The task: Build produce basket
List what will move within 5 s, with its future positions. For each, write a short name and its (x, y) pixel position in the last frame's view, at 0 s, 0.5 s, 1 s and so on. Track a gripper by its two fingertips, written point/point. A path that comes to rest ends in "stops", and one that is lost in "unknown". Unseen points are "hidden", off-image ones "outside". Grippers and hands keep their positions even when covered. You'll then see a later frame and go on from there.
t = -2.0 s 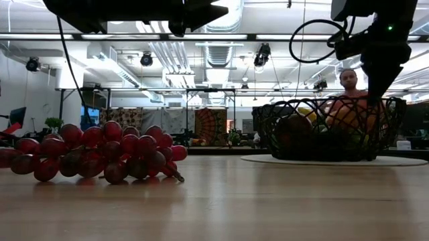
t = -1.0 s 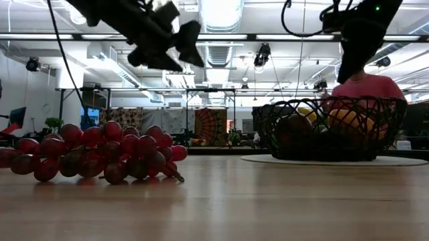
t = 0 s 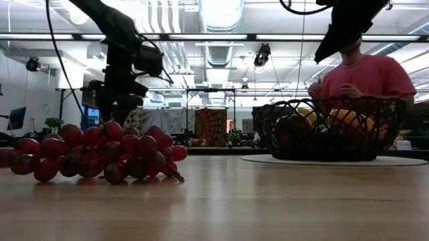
robot's left gripper: (107, 121)/(118, 128) (101, 128)/(109, 138) (97, 126)/(104, 138) (98, 128)/(105, 140) (93, 132)/(100, 144) (94, 134)/(99, 144) (141, 107)/(150, 112) (158, 83)/(168, 83) (155, 118)/(171, 111) (141, 103)/(157, 99) (146, 114)/(142, 115)
robot's right gripper: (315, 56)/(315, 60) (316, 59)/(316, 63) (317, 66)/(317, 69) (318, 67)/(317, 70) (319, 66)/(318, 69) (312, 66)/(311, 69) (301, 31)/(298, 35) (307, 45)/(304, 49) (309, 49)/(305, 52) stops

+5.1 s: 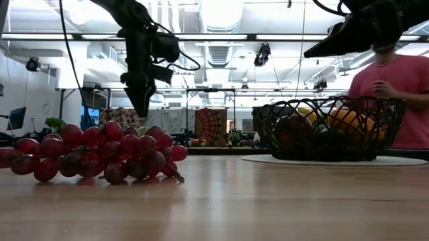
green pear: (143, 141) (142, 142) (141, 142) (141, 142) (141, 142) (137, 142) (182, 93) (219, 25) (252, 23) (263, 20) (265, 27)
robot's left gripper: (145, 115)/(141, 116) (142, 114)/(146, 114) (142, 114)/(143, 114) (153, 125)/(151, 129) (142, 139)/(139, 147) (135, 143)/(131, 150) (185, 91)/(190, 95) (220, 25)/(229, 17) (249, 20)/(262, 7) (261, 15)/(275, 1) (261, 16)/(275, 2)
robot's right gripper: (310, 51)/(306, 53) (309, 52)/(305, 53) (309, 52)/(305, 53) (310, 52)/(306, 54) (310, 52)/(306, 54) (310, 53)/(306, 54) (308, 51)/(304, 52) (303, 12)/(299, 20) outside/(272, 6) outside/(259, 3) outside/(259, 5)

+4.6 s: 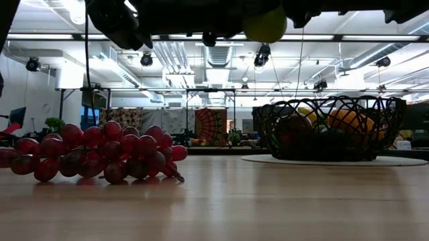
green pear: (265, 20) (265, 28) (275, 46) (299, 64) (311, 75) (309, 84) (309, 100) (309, 106) stops
robot's left gripper: (261, 15)/(275, 1) (261, 16)/(275, 3) (259, 17)/(276, 3) (247, 11)/(264, 5) (219, 6)/(234, 5) (205, 9)/(218, 7) (205, 8)/(218, 6) (205, 8)/(218, 6) (205, 8)/(218, 6) (213, 16)/outside (154, 120)/(140, 104)
robot's right gripper: outside/(259, 2) outside/(259, 6) (261, 16)/(261, 22) (291, 52)/(297, 54) (309, 76)/(318, 76) (305, 66)/(313, 70) (294, 89)/(303, 90) (290, 94)/(301, 96) (290, 78)/(305, 82) (292, 38)/(299, 47) (310, 21)/(309, 36)

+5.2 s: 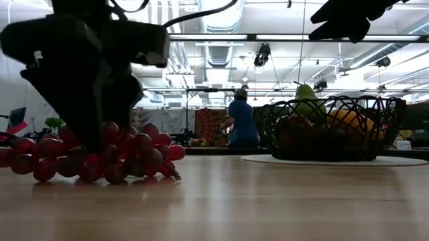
red grape bunch: (92, 153) (92, 153) (114, 130) (147, 97) (265, 8) (307, 50) (321, 67) (322, 73) (321, 92) (320, 121) (320, 122)
robot's left gripper: (124, 147)/(96, 150) (120, 149)/(98, 150) (113, 148)/(109, 148) (159, 80)/(159, 80) outside (294, 36)/(295, 36) (312, 55)/(312, 55) (311, 58)/(312, 58) (311, 62)/(313, 62) (308, 63)/(316, 61) (316, 49)/(324, 47)
robot's right gripper: (311, 22)/(310, 37) (312, 25)/(311, 39) (314, 29)/(312, 42) (325, 33)/(322, 44) (340, 0)/(329, 13) outside outside outside outside outside outside

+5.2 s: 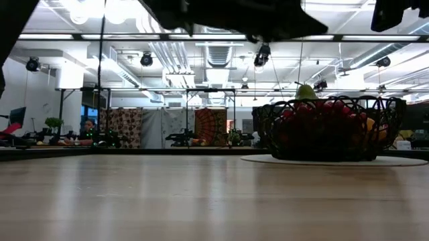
robot's left gripper: (316, 32)/(324, 31) (243, 8)/(246, 5) (182, 14)/(182, 11) (136, 27)/(136, 24) (124, 36)/(124, 34) (120, 36)/(120, 33) (121, 37)/(121, 35) stops
robot's right gripper: outside (350, 7)/(334, 21) (315, 15)/(307, 23) (312, 19)/(308, 25) (317, 24)/(314, 28) (337, 19)/(332, 24) (334, 31)/(334, 36) (330, 41)/(333, 50) stops

